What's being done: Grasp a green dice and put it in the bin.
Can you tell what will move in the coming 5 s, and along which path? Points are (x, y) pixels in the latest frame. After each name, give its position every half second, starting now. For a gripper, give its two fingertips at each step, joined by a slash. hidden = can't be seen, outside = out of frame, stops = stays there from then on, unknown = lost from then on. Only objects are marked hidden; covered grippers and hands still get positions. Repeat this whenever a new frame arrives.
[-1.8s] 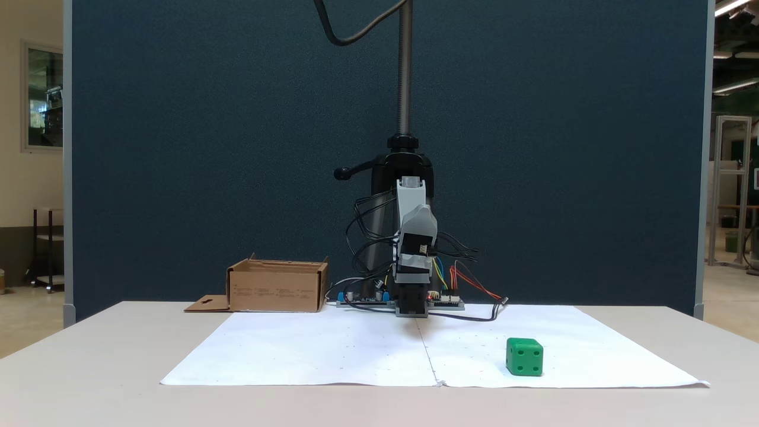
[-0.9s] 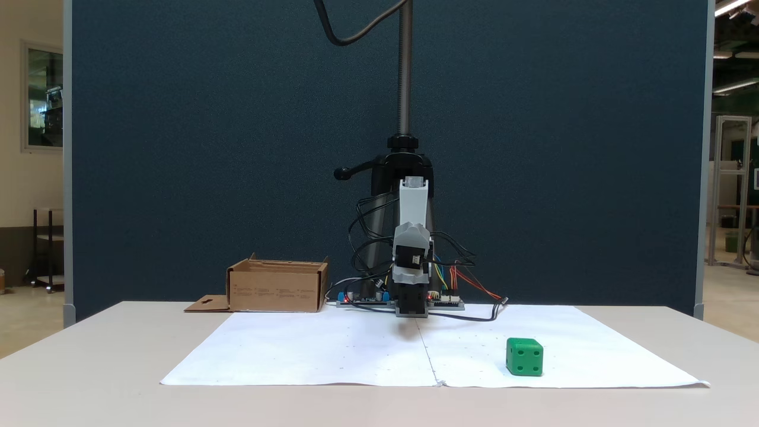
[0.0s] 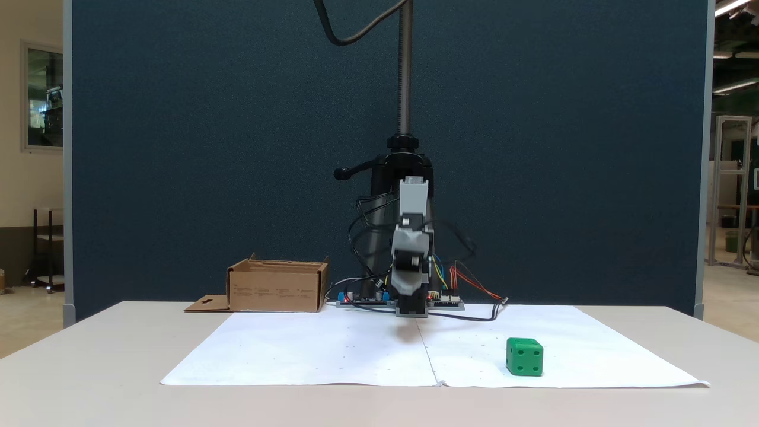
grey robot gripper: (406, 291)/(407, 294) (406, 211)/(406, 216) (414, 179)/(414, 184) (429, 213)/(429, 216) (450, 233)/(445, 238) (491, 248)/(480, 255) (514, 248)/(505, 260) (521, 261)/(515, 272) (525, 289)/(518, 293) (524, 298)/(517, 301) (523, 303)/(516, 304)

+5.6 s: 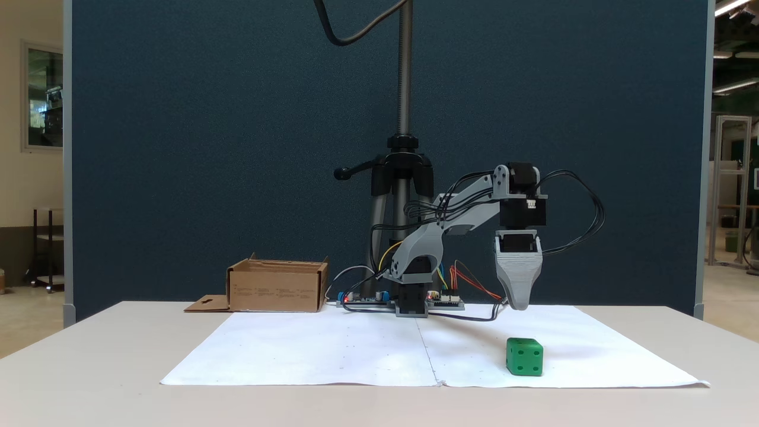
green dice: (524, 357) (524, 357) (524, 357) (524, 357) (524, 357) (524, 357) (524, 357) (524, 357) (524, 357) (523, 356) (504, 339)
grey robot gripper: (521, 308)/(515, 308) (531, 308)/(522, 308) (522, 310)/(515, 308) (527, 308)/(519, 308) (527, 321)/(518, 319) (525, 343)/(518, 336) (531, 354)/(522, 347) (533, 370)/(522, 359) (529, 377)/(520, 363) (526, 376)/(519, 364) (506, 359)/(501, 349)

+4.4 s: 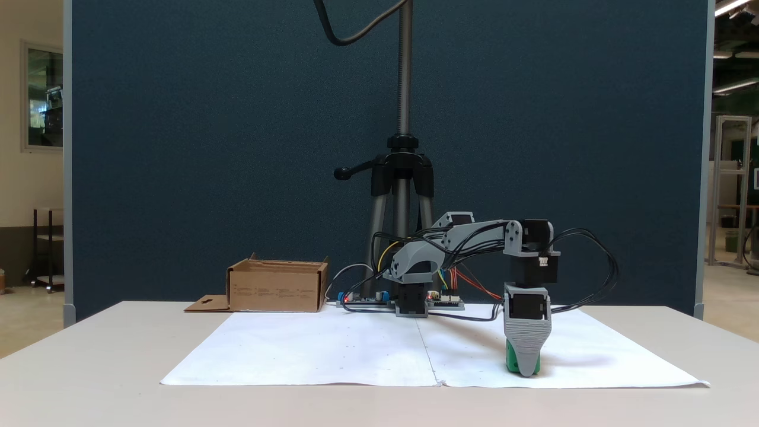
green dice: (523, 356) (522, 355) (434, 275) (377, 246) (328, 225) (312, 232) (297, 240) hidden hidden hidden hidden
grey robot gripper: (527, 376)/(519, 364) (525, 376)/(518, 364) (431, 292)/(434, 287) (365, 259)/(380, 259) (309, 235)/(334, 237) (295, 241)/(321, 244) (281, 248)/(309, 251) (267, 243)/(302, 252) (256, 231)/(295, 246) (272, 233)/(308, 249) (327, 259)/(350, 269)

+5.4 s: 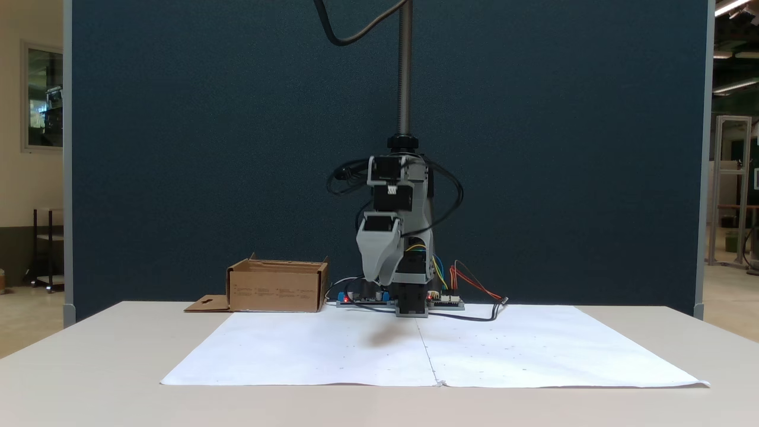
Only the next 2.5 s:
grey robot gripper: (371, 280)/(384, 285) (398, 267)/(403, 290) (412, 259)/(412, 298) (414, 283)/(412, 323) (418, 253)/(414, 276) (419, 209)/(418, 219)

